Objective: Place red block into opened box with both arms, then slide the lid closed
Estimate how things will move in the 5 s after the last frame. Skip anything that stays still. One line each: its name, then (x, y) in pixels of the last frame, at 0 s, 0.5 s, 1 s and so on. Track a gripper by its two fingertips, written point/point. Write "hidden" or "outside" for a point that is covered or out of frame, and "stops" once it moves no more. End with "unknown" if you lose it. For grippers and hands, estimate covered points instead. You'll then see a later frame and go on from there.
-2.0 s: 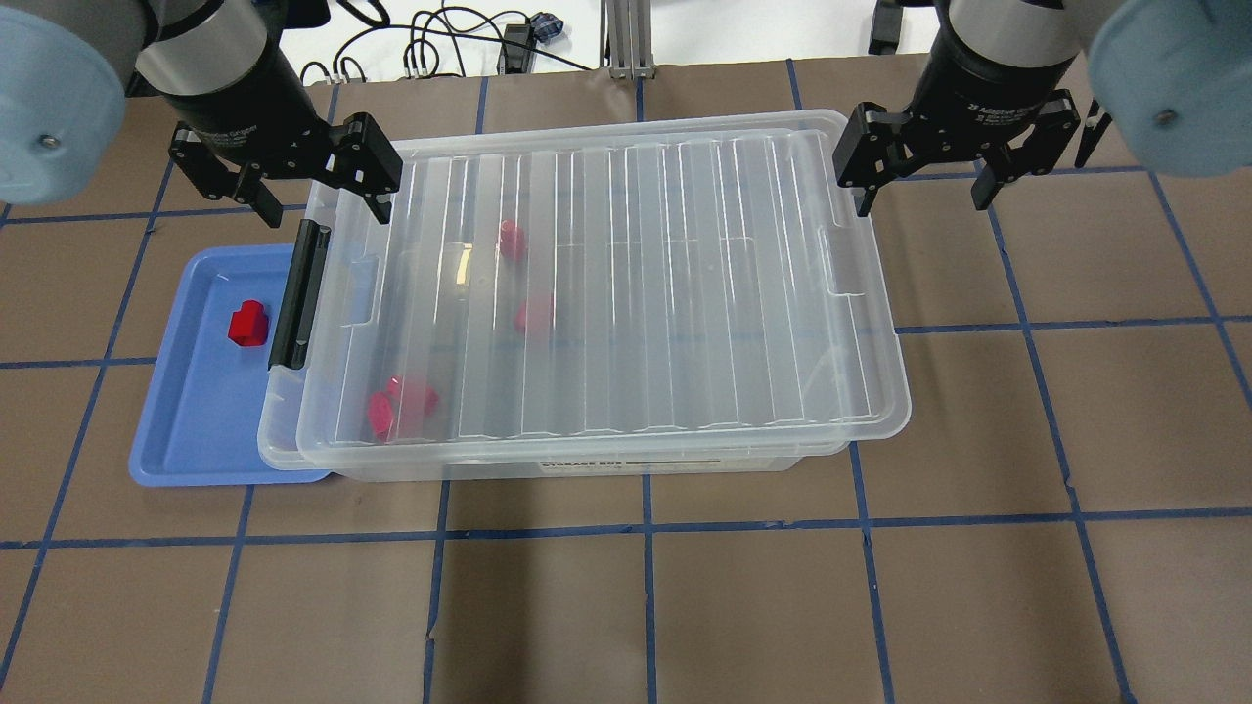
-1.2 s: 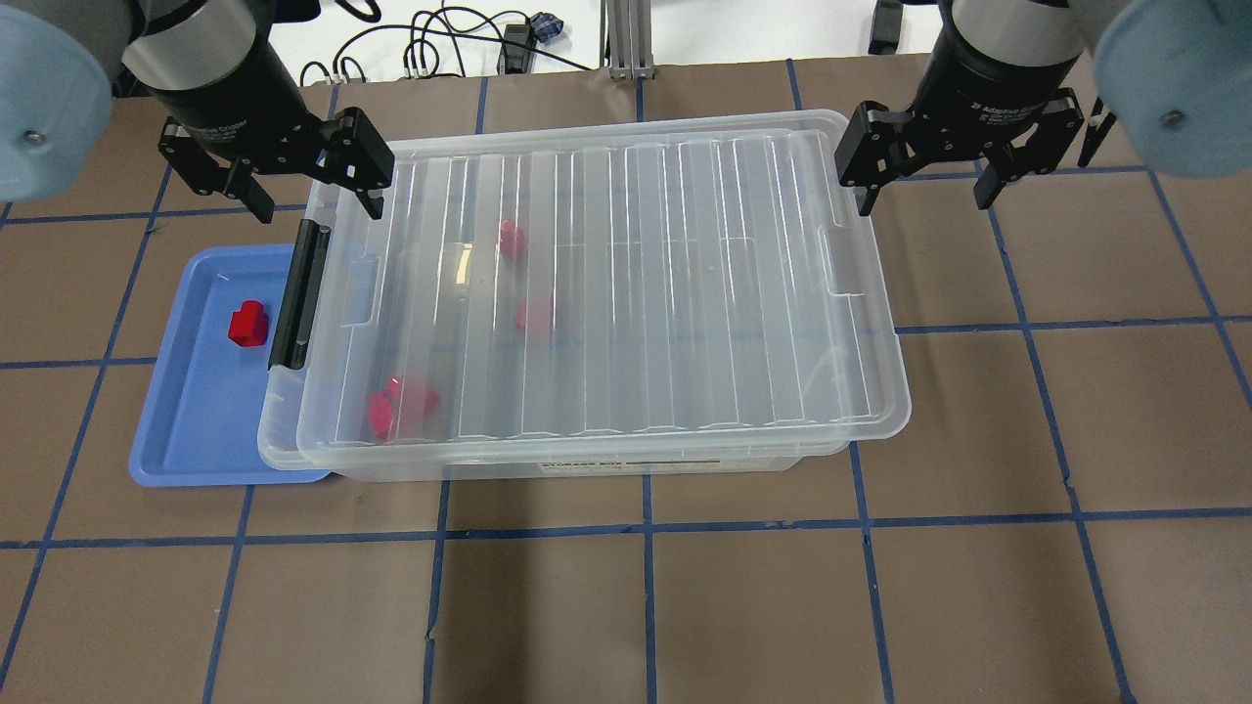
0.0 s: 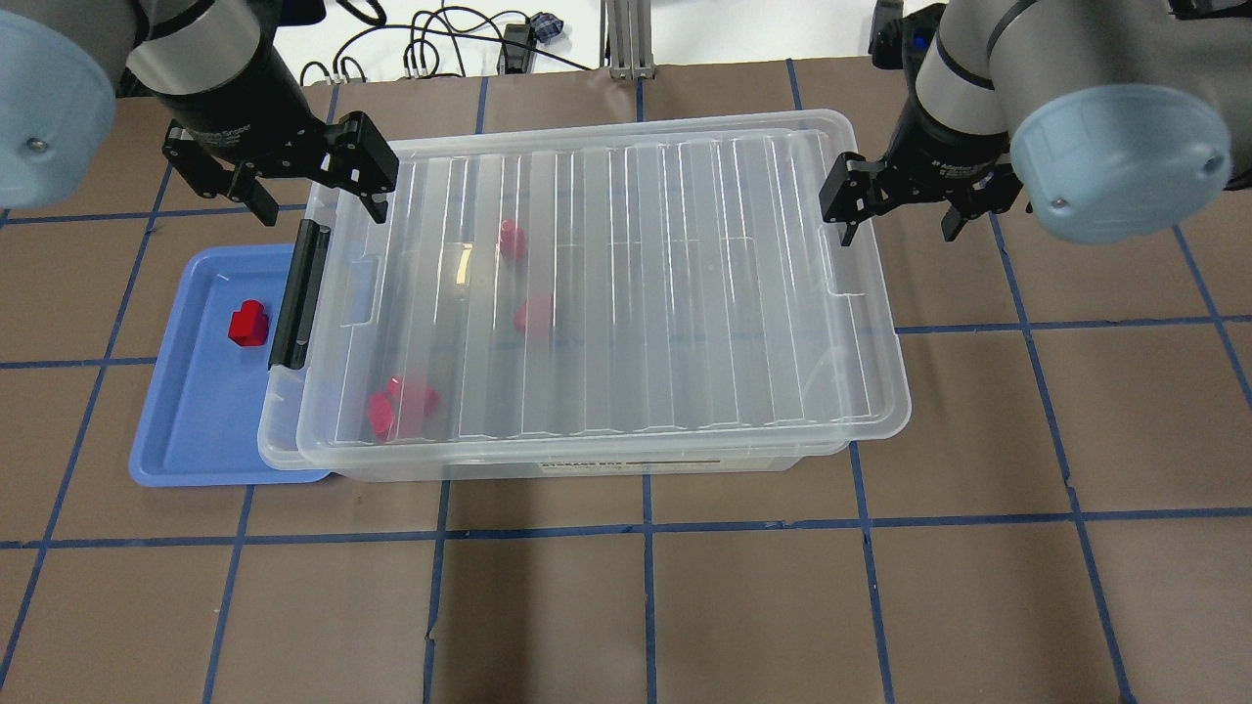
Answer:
clear plastic lid: (603, 291) (603, 291) (603, 291) (616, 291) (652, 290) (728, 288) (784, 287) (793, 287) (804, 289) (813, 290) (815, 291)
robot's left gripper: (276, 217)/(376, 214) (278, 217)/(377, 215) (279, 216)/(378, 214) (278, 215)/(377, 213) (278, 215)/(377, 212) (272, 214)/(372, 212) (177, 226)/(270, 219) (110, 248)/(191, 241) (137, 259)/(206, 259) (186, 290)/(247, 289) (215, 324)/(274, 324)
robot's right gripper: (847, 253)/(937, 250) (851, 279)/(937, 275) (859, 266)/(944, 260) (861, 258)/(945, 252) (909, 258)/(997, 251) (977, 264)/(1069, 262) (1041, 264)/(1139, 263) (1049, 265)/(1148, 266) (1060, 267)/(1161, 265) (1078, 273)/(1180, 269) (1064, 233)/(1170, 228)

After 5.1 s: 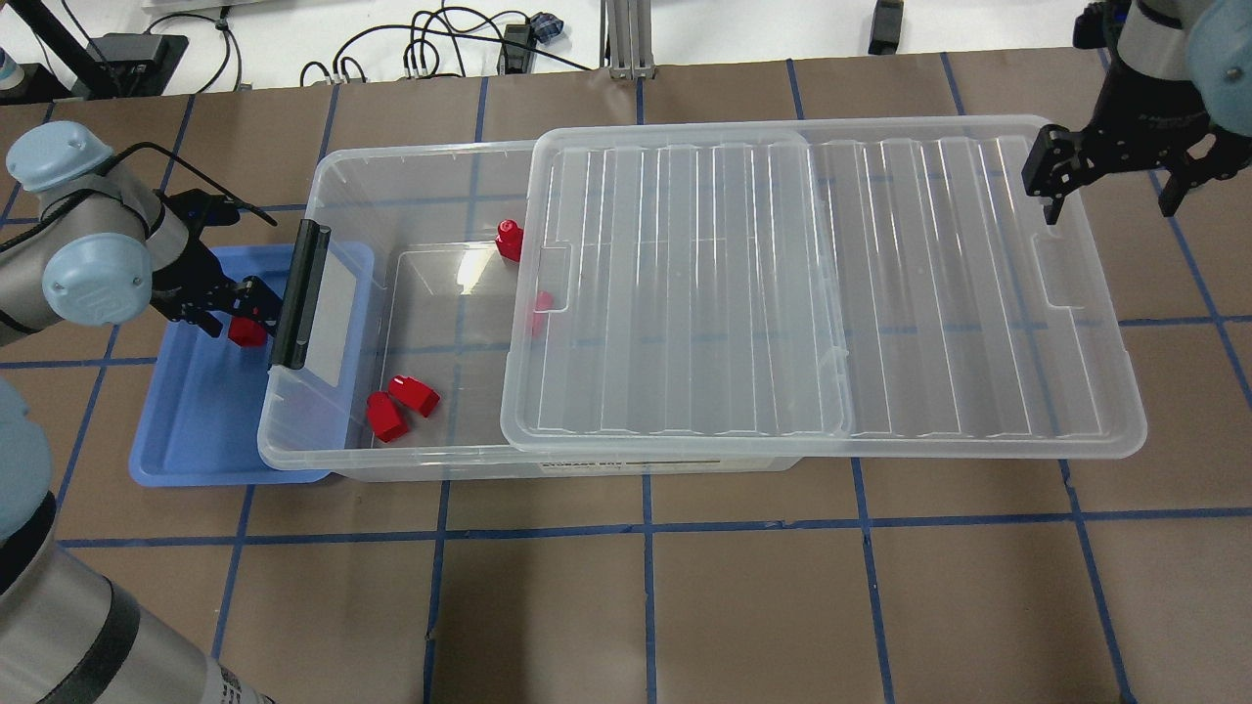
red block: (248, 325) (245, 318) (237, 267) (270, 192) (360, 224) (404, 271) (431, 309) (444, 340) stops
robot's left gripper: (220, 331)/(277, 330) (235, 331)/(267, 331) (215, 268)/(238, 269) (261, 201)/(289, 200) (359, 242)/(388, 240) (400, 290)/(426, 289) (422, 323)/(447, 321) (420, 329)/(457, 328) (369, 260)/(445, 257) (302, 197)/(396, 193) (267, 196)/(370, 192)
robot's right gripper: (1052, 217)/(1158, 210) (913, 145)/(1020, 149) (882, 172)/(989, 184) (883, 172)/(990, 184) (887, 174)/(994, 186) (885, 176)/(992, 188) (897, 174)/(1004, 185) (998, 164)/(1105, 173) (1119, 214)/(1223, 212) (1116, 290)/(1216, 286) (1162, 310)/outside

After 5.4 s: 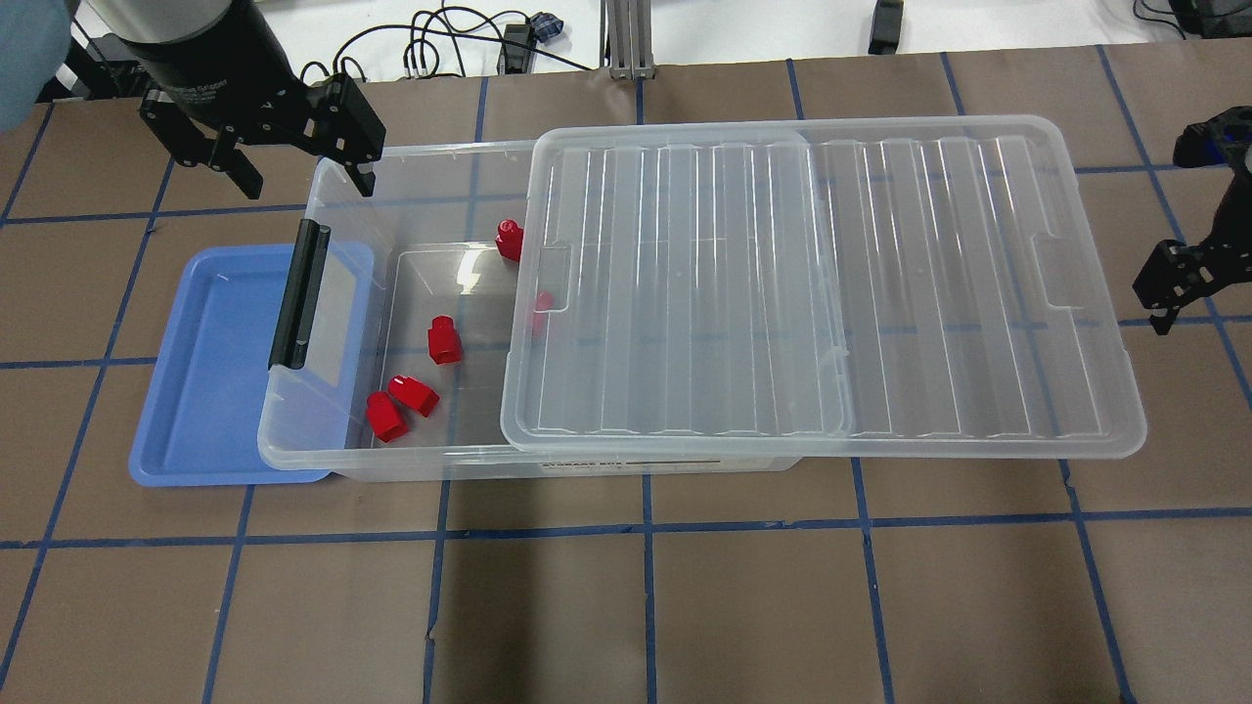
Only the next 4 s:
clear plastic lid: (816, 291) (799, 289) (752, 286) (669, 288) (613, 291) stops
robot's right gripper: (1161, 326)/outside (1128, 328)/(1228, 319) (1046, 300)/(1137, 295) (950, 279)/(1037, 273) (891, 279)/(977, 271) (898, 250)/(989, 242) (880, 202)/(988, 196) (840, 195)/(952, 193) (827, 187)/(938, 186)

